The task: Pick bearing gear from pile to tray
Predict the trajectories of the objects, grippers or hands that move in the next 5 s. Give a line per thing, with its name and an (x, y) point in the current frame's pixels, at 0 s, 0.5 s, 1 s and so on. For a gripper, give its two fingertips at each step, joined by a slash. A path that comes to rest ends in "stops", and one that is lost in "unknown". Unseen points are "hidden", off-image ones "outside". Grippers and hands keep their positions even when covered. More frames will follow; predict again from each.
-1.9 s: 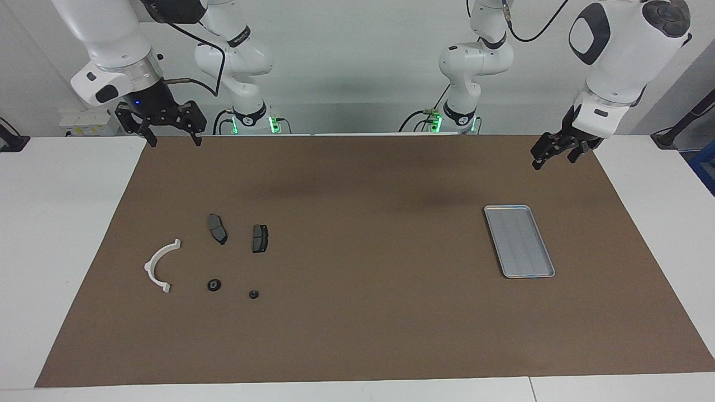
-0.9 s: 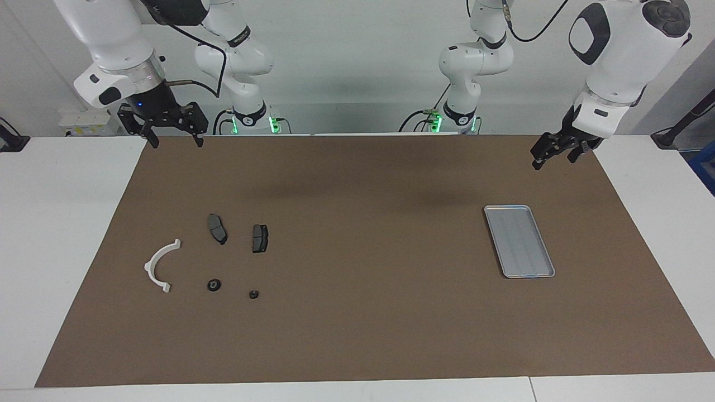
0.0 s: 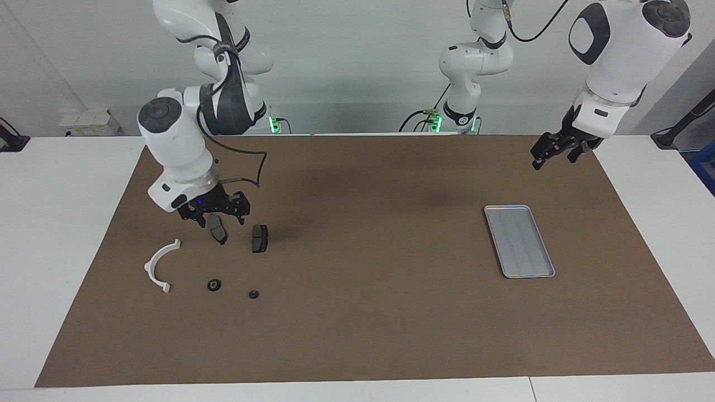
small black gear: (254, 295) (254, 295) (254, 295) (254, 295) (254, 295) (254, 295) (254, 295) (250, 290) (309, 211) (377, 190) (399, 212)
robot's right gripper: (217, 240)/(252, 238) (226, 269)/(259, 270) (230, 283)/(262, 283) (234, 289)/(267, 290) (237, 292)/(264, 293) (244, 295)/(258, 296) (245, 296)/(253, 297) (241, 276)/(250, 276) (293, 202)/(302, 203) (373, 185)/(382, 188) (397, 217)/(404, 220)

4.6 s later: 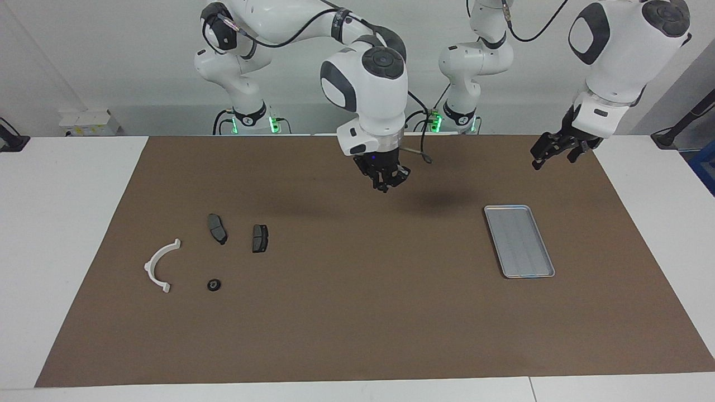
small black gear: (384, 189) (401, 215) (406, 232) (403, 237) stops
robot's left gripper: (539, 166)/(571, 159) (539, 166)/(571, 159) (539, 166)/(571, 159) (539, 166)/(571, 159) (539, 166)/(571, 159) (538, 166)/(571, 159) (536, 166)/(569, 159) (486, 192)/(515, 181) (435, 221)/(461, 208) (402, 244)/(425, 230) (396, 245)/(418, 232)
robot's right gripper: (378, 188)/(386, 191) (399, 221)/(406, 224) (400, 237)/(407, 240) (393, 236)/(406, 242) (345, 229)/(376, 240) (239, 243)/(278, 242) (191, 268)/(229, 261) (187, 277)/(222, 272) (194, 281)/(227, 279) (198, 285)/(231, 283) (201, 285)/(228, 284)

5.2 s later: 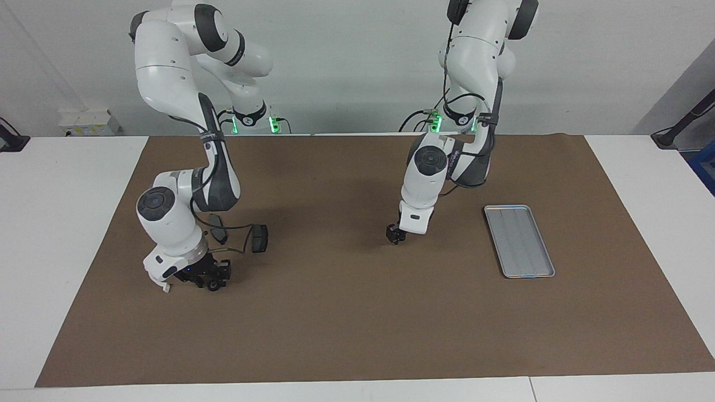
small black gear: (401, 237) (400, 237) (410, 234) (461, 223) (525, 208) (517, 215) (509, 218) (508, 219) hidden hidden (508, 219)
larger black bearing gear: (213, 285) (211, 284) (207, 276) (211, 242) (280, 197) (357, 191) (392, 210) (397, 230) (395, 234) stops
robot's left gripper: (396, 244)/(415, 232) (397, 244)/(411, 236) (402, 242)/(408, 239) (468, 226)/(475, 222) (530, 214)/(537, 212) (514, 222)/(521, 220) (509, 223)/(515, 221) (504, 224)/(518, 220) (501, 228)/(523, 220) (495, 233)/(519, 222) (446, 239)/(468, 226)
robot's right gripper: (201, 285)/(223, 284) (205, 285)/(217, 284) (201, 276)/(214, 275) (193, 241)/(208, 240) (292, 189)/(305, 192) (374, 181)/(386, 185) (389, 215)/(400, 219) (392, 232)/(402, 236) (388, 234)/(400, 239) (364, 230)/(393, 243) (314, 233)/(349, 240)

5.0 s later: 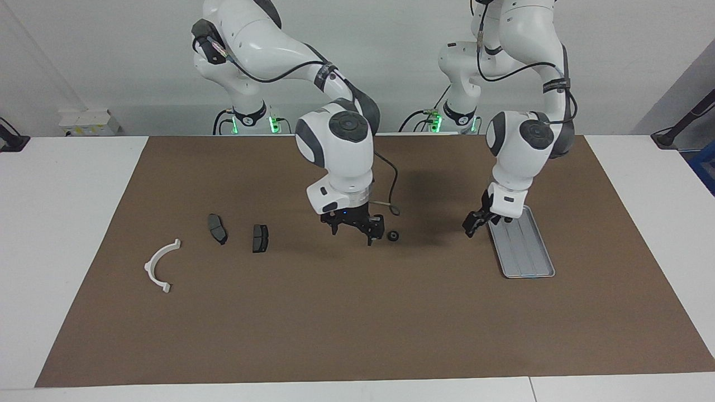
larger black bearing gear: (393, 236) (393, 236) (393, 236) (393, 236) (393, 236) (392, 236) (391, 236) (432, 234) (504, 231) (523, 237) (519, 243)
robot's left gripper: (451, 238)/(474, 225) (392, 249)/(415, 234) (391, 246)/(408, 235) (388, 244)/(404, 234) (389, 244)/(401, 236) (389, 244)/(401, 236) (390, 242)/(398, 237) (412, 243)/(420, 237) (510, 235)/(519, 231) (524, 244)/(533, 240) (518, 249)/(527, 245)
robot's right gripper: (319, 233)/(353, 240) (250, 243)/(289, 241) (197, 226)/(238, 218) (162, 179)/(205, 175) (152, 151)/(195, 148) (157, 150)/(199, 147) (158, 151)/(200, 148) (158, 151)/(200, 148) stops

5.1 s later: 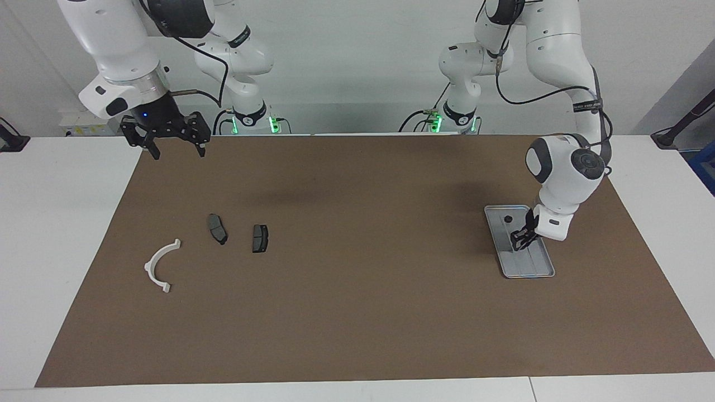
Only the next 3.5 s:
robot's left gripper: (517, 249)/(526, 245) (515, 250)/(524, 246) (518, 242)/(540, 232) (534, 183)/(561, 171) (535, 168)/(564, 159) (545, 179)/(574, 170) (543, 174)/(574, 166) (541, 173)/(572, 166)

